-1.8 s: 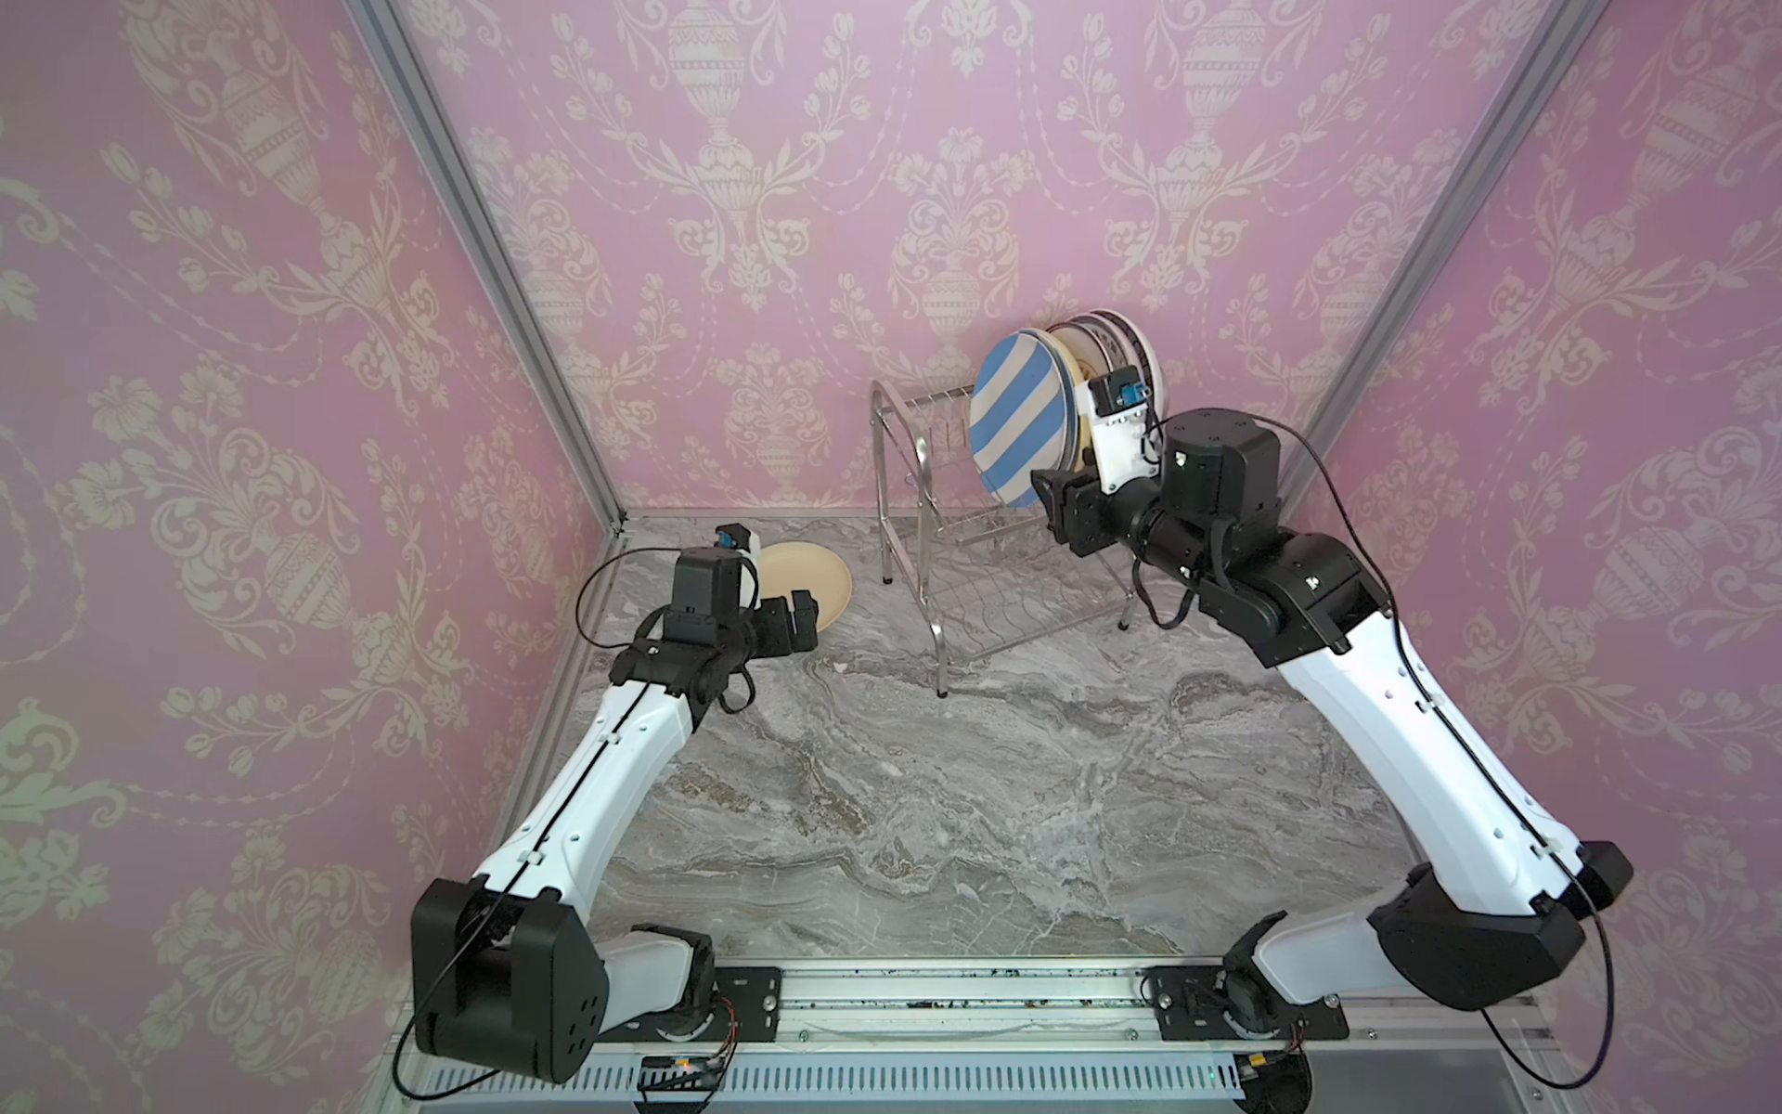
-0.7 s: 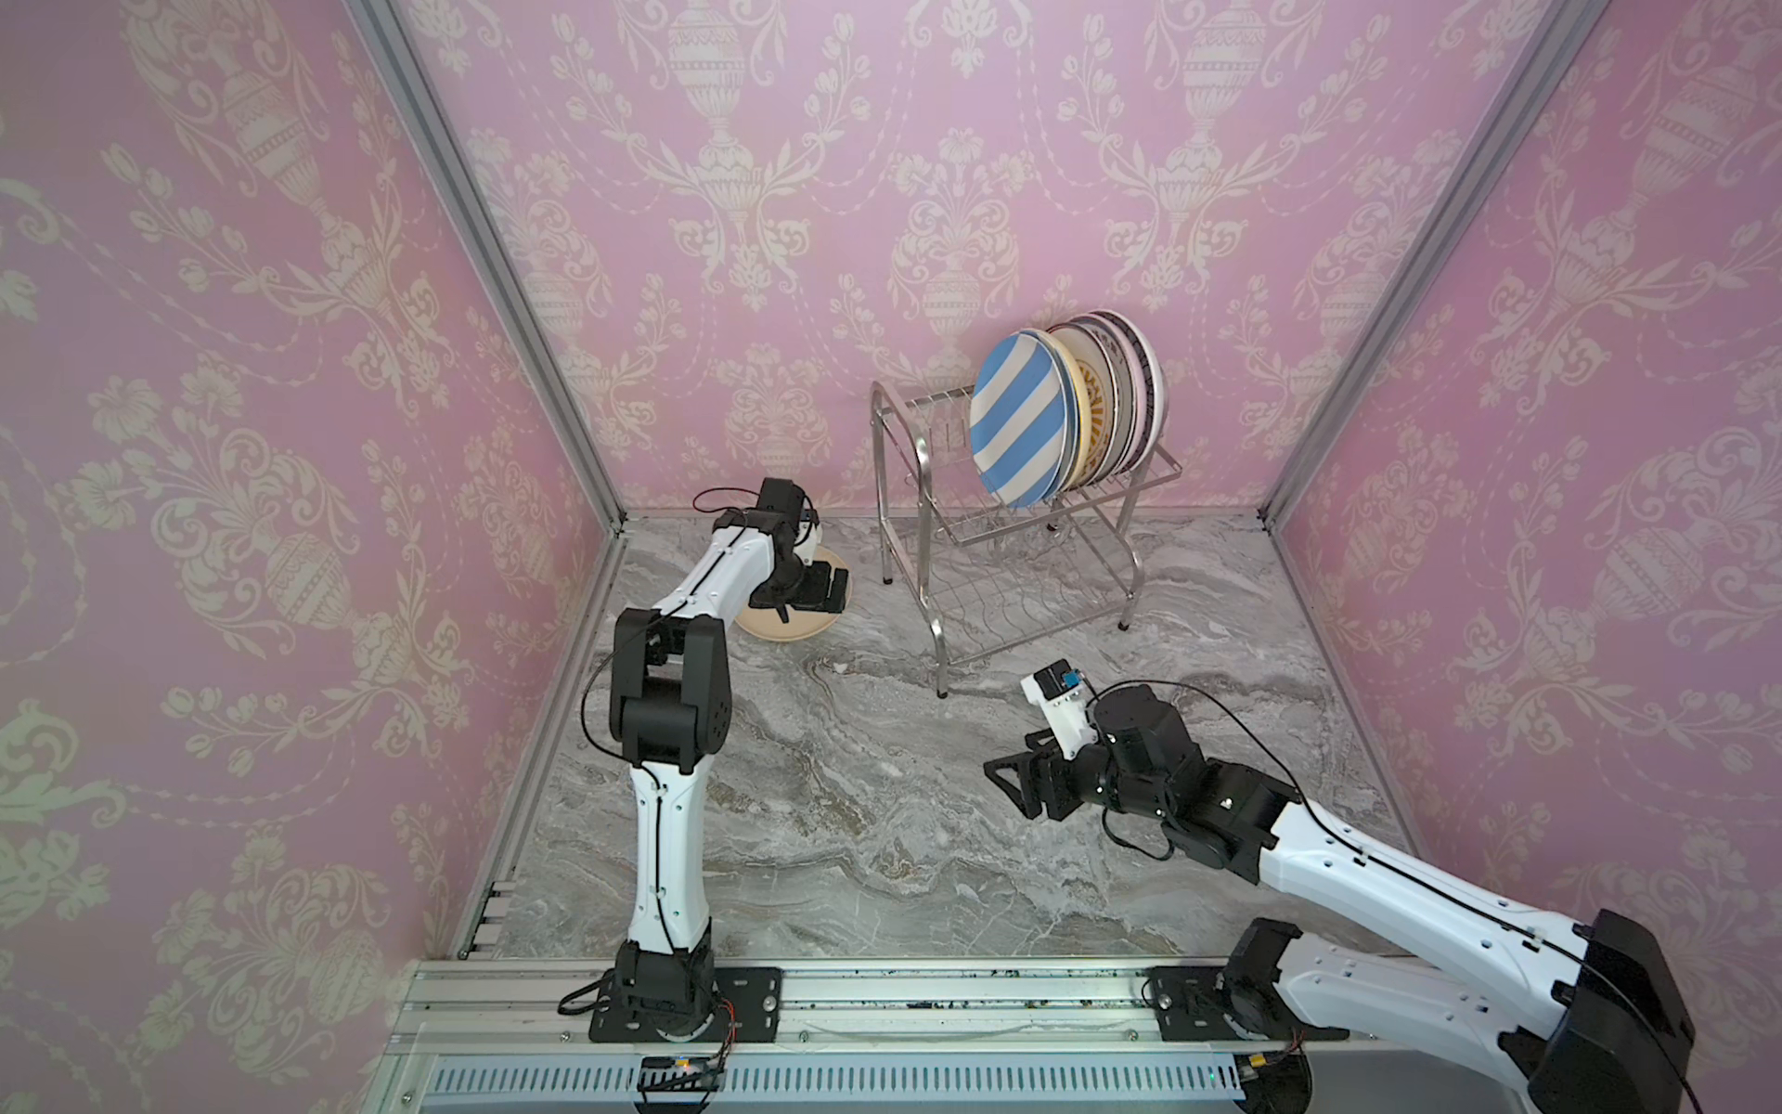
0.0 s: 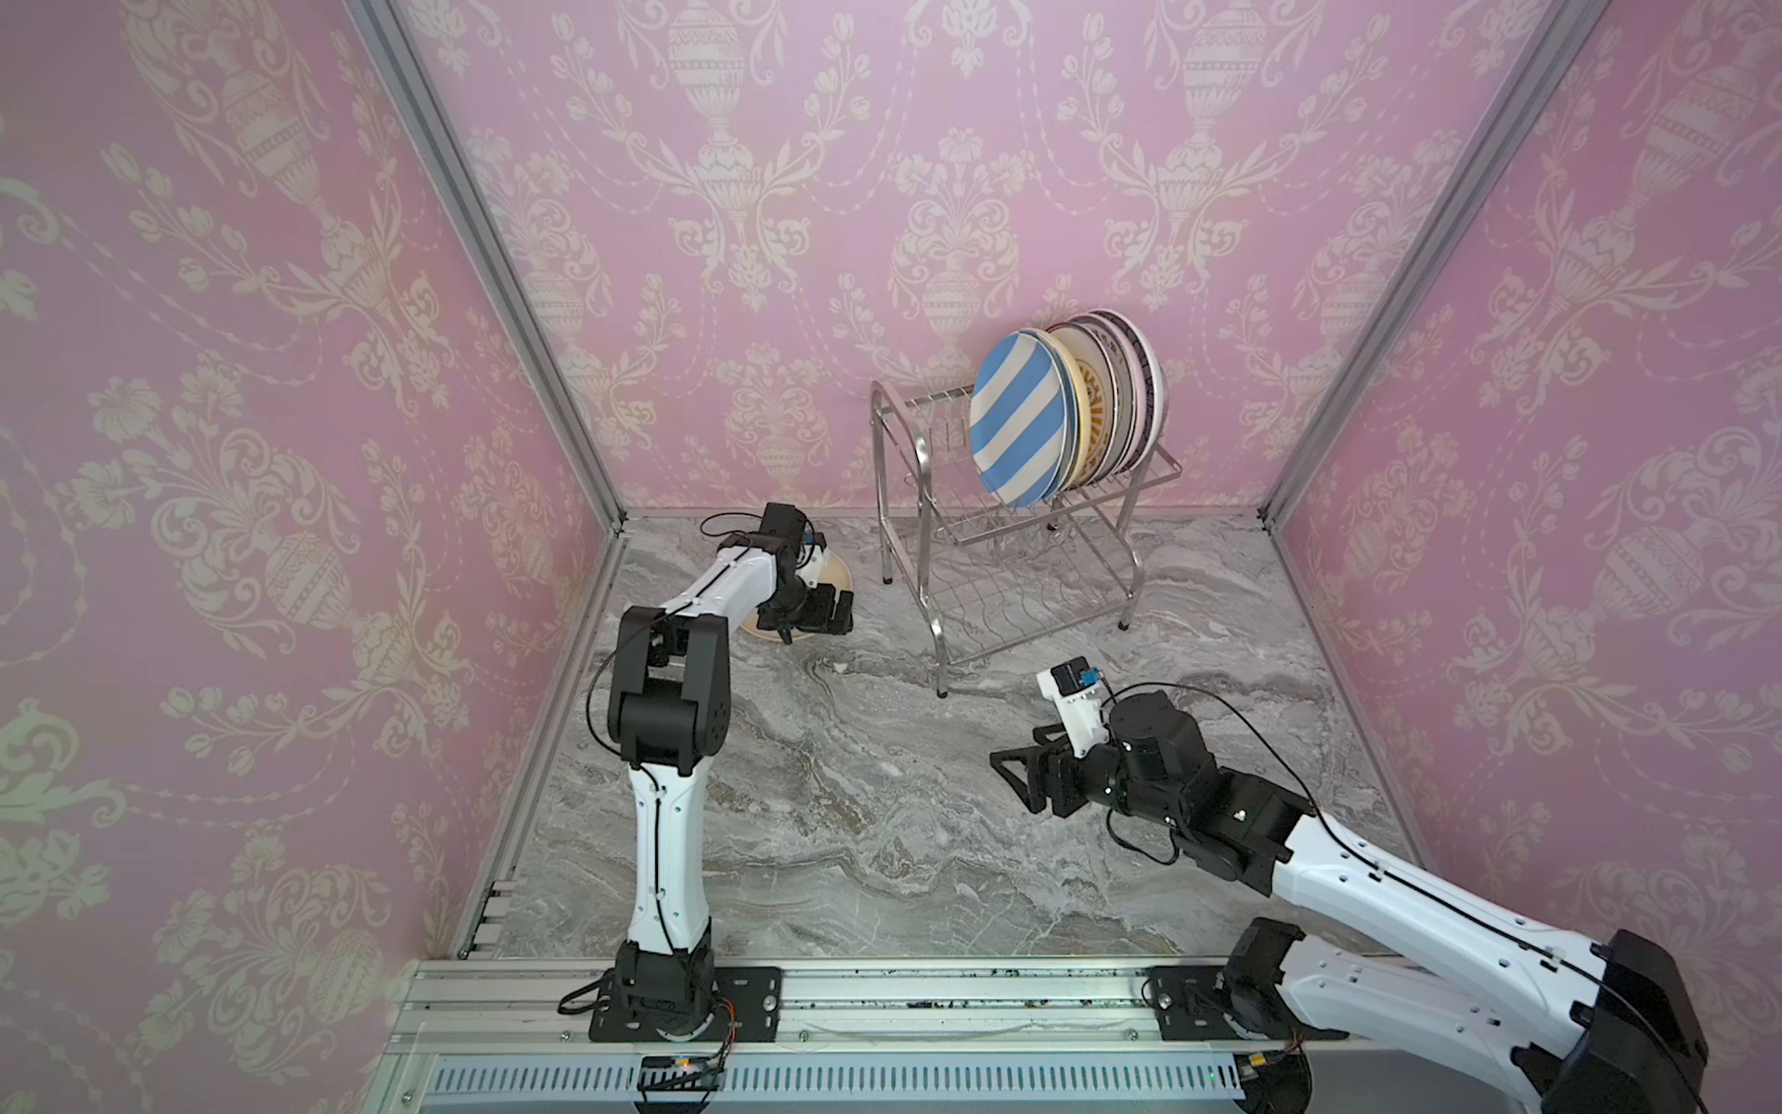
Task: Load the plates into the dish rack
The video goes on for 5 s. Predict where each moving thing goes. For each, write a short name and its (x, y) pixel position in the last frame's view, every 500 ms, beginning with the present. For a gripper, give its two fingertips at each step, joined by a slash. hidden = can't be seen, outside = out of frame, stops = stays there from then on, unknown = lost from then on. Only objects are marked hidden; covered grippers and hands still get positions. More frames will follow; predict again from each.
cream plate: (791, 590) (791, 621) (788, 674) (788, 701) (788, 702) (788, 702) (788, 702) (794, 719) (816, 738) (829, 743) (840, 751)
robot's left gripper: (793, 625)/(849, 628) (786, 676)/(844, 672) (789, 728)/(850, 720) (785, 751)/(850, 739) (755, 637)/(821, 634) (728, 618)/(788, 614) (748, 626)/(805, 620) (762, 664)/(819, 655) (765, 703)/(824, 690) (779, 705)/(838, 694) (787, 721)/(848, 711)
robot's right gripper: (991, 759)/(1031, 736) (982, 760)/(1022, 737) (967, 762)/(1006, 740) (959, 763)/(998, 741) (901, 787)/(942, 774) (860, 794)/(901, 788) (862, 785)/(904, 782) (861, 774)/(902, 774) (864, 762)/(897, 766) (869, 754)/(891, 758) (890, 753)/(898, 754)

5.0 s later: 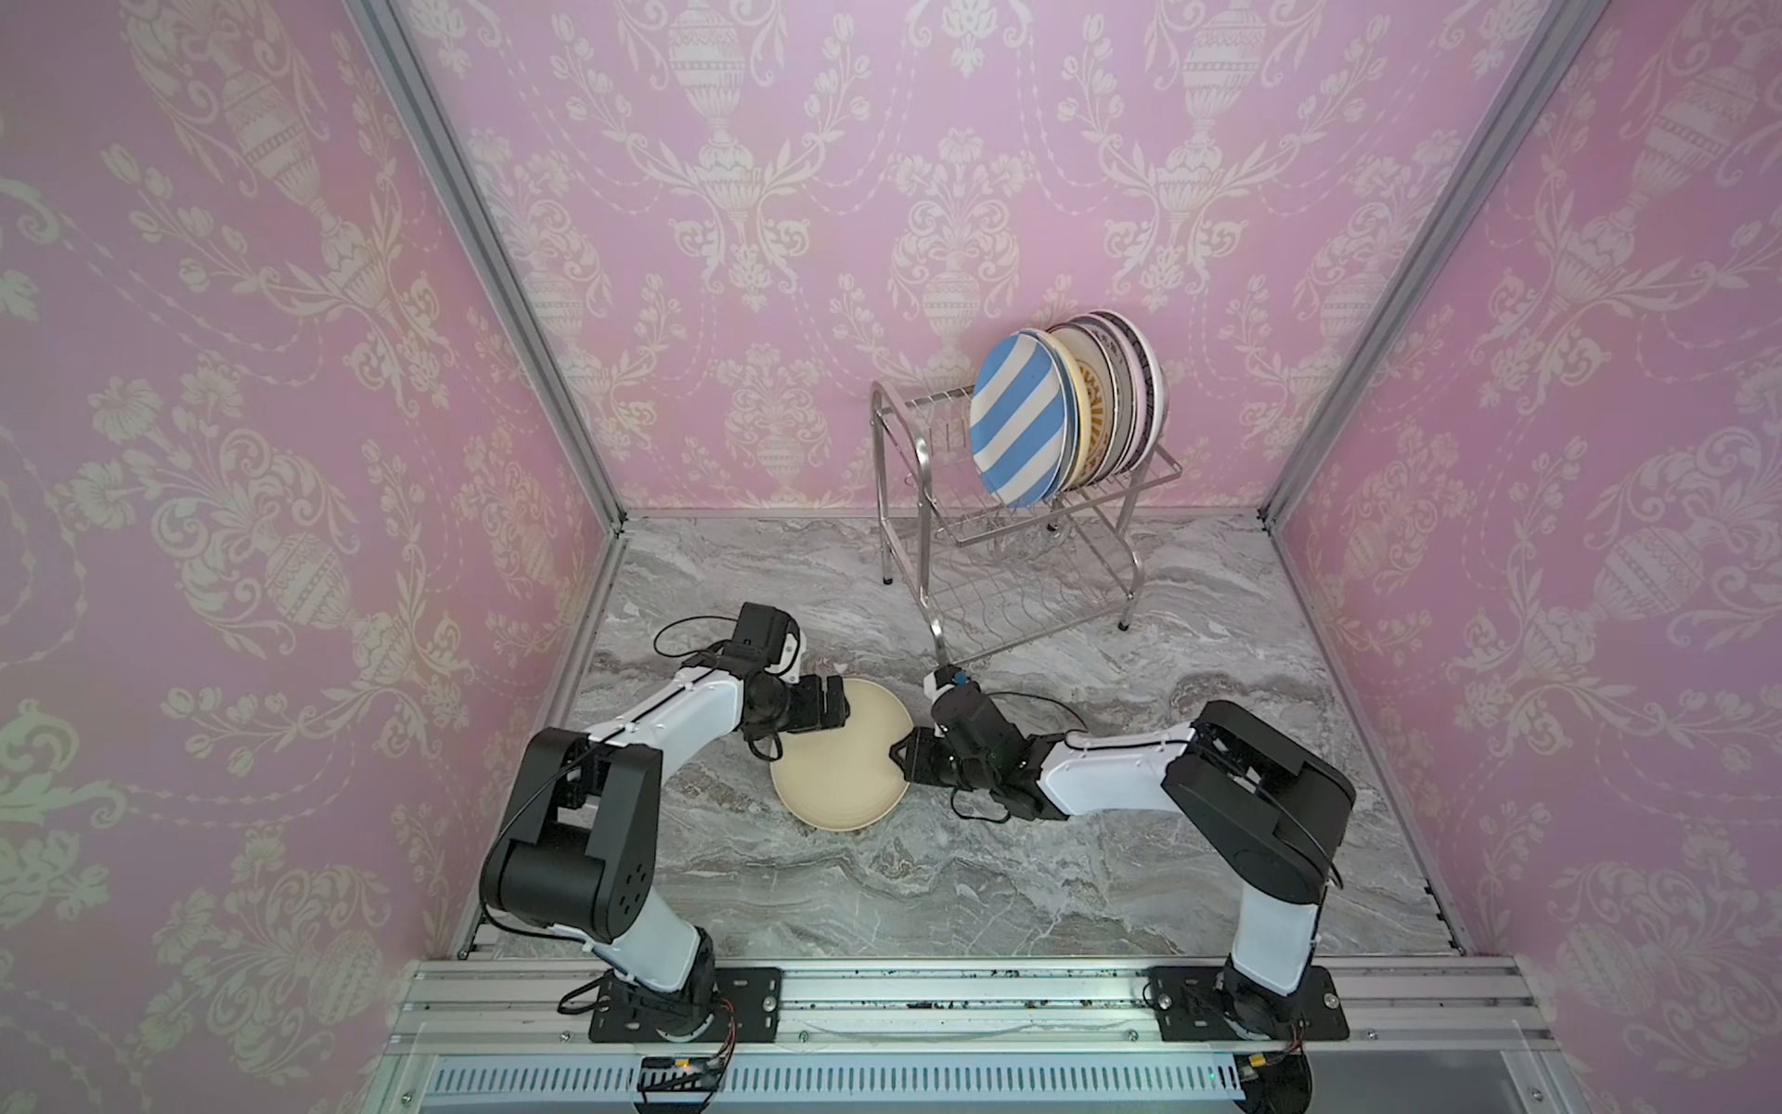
cream plate: (841, 752) (875, 742) (1020, 654) (1038, 529) (1018, 426) (985, 394) (974, 397) (979, 393) (982, 393) (981, 404) (984, 420)
robot's left gripper: (787, 721)/(848, 712) (784, 693)/(848, 683) (767, 615)/(836, 611) (771, 624)/(839, 622) (774, 640)/(841, 638) stops
robot's right gripper: (891, 751)/(898, 753) (924, 735)/(929, 735) (1076, 660)/(1083, 659) (1156, 521)/(1165, 519) (1079, 405)/(1087, 403) (1032, 394)/(1039, 393) (1029, 396)/(1036, 395) (1033, 393)/(1041, 392) (1038, 394)/(1045, 393) (1031, 407)/(1038, 406) (1019, 414)/(1039, 411)

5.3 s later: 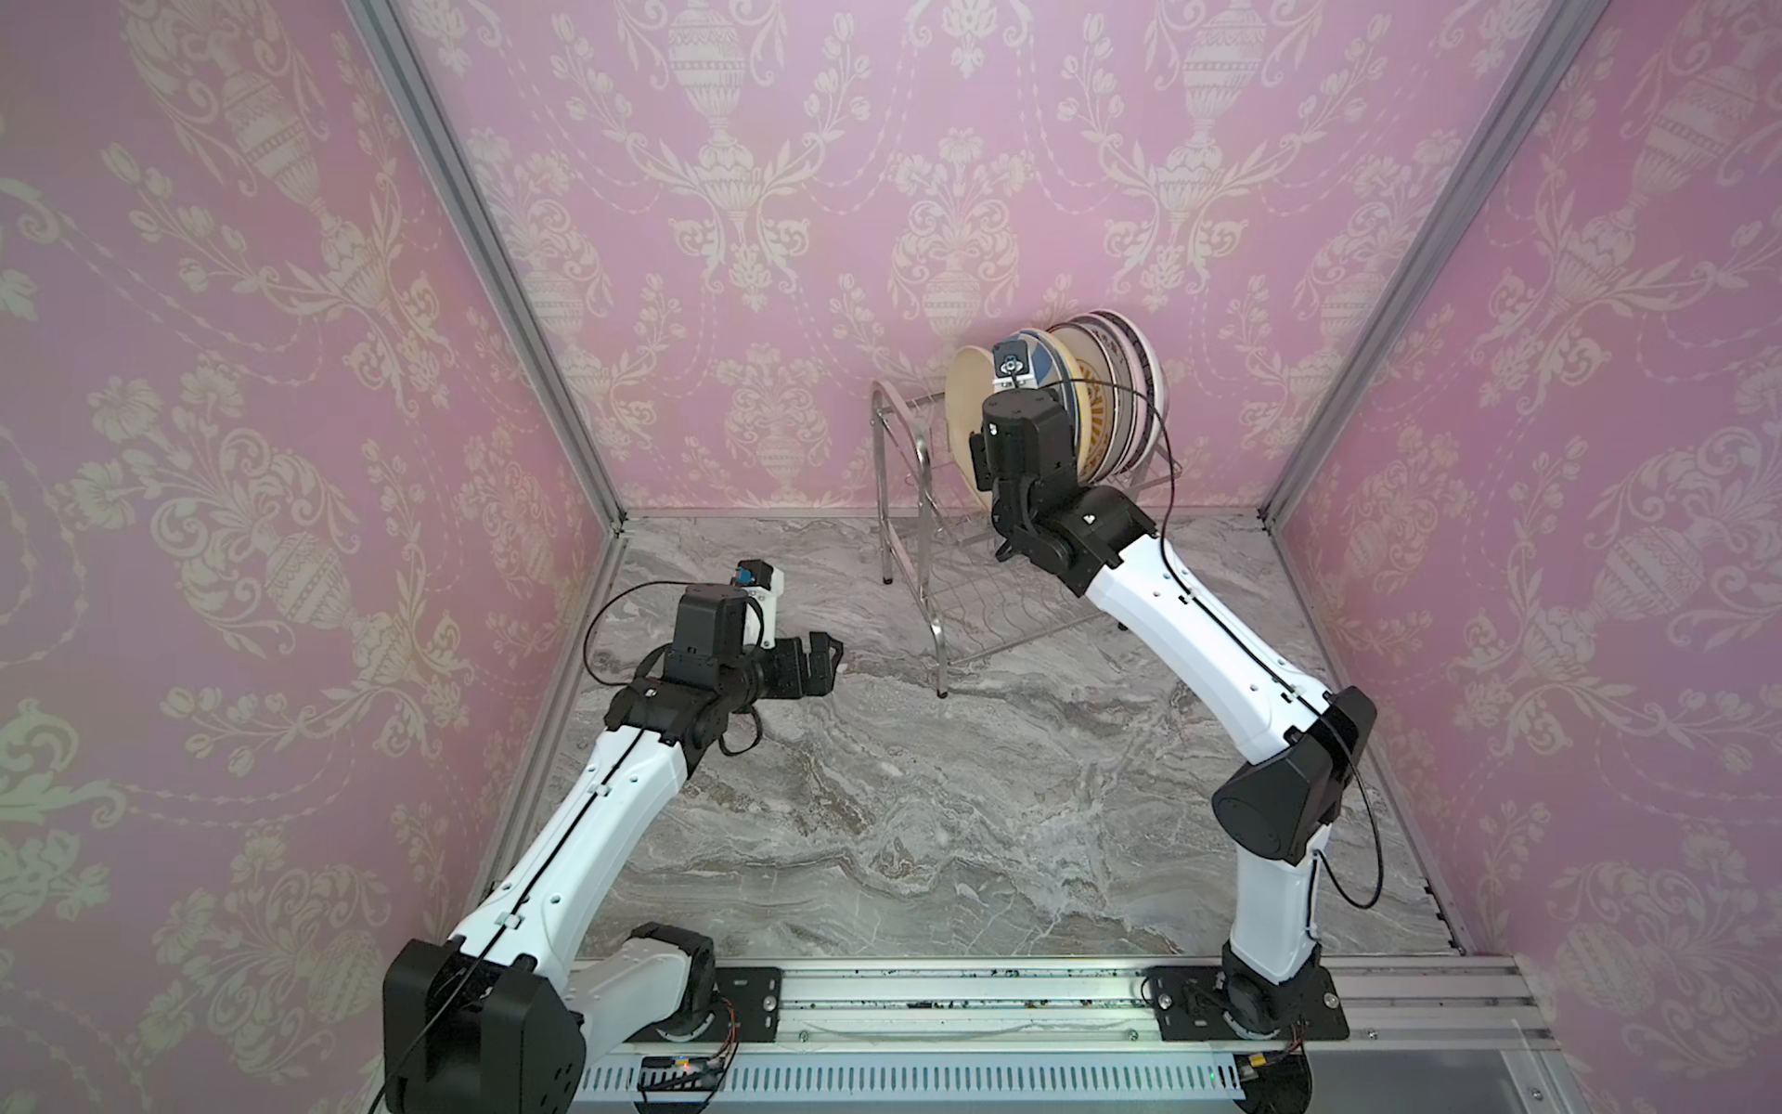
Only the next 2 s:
robot's left gripper: (774, 650)/(841, 649) (765, 648)/(834, 646) (726, 640)/(800, 634) (637, 712)/(712, 692) (661, 692)/(730, 678)
robot's right gripper: (1009, 416)/(1038, 411) (1003, 415)/(1071, 402) (1166, 450)/(1267, 448) (1167, 683)/(1248, 688) (1140, 678)/(1210, 683)

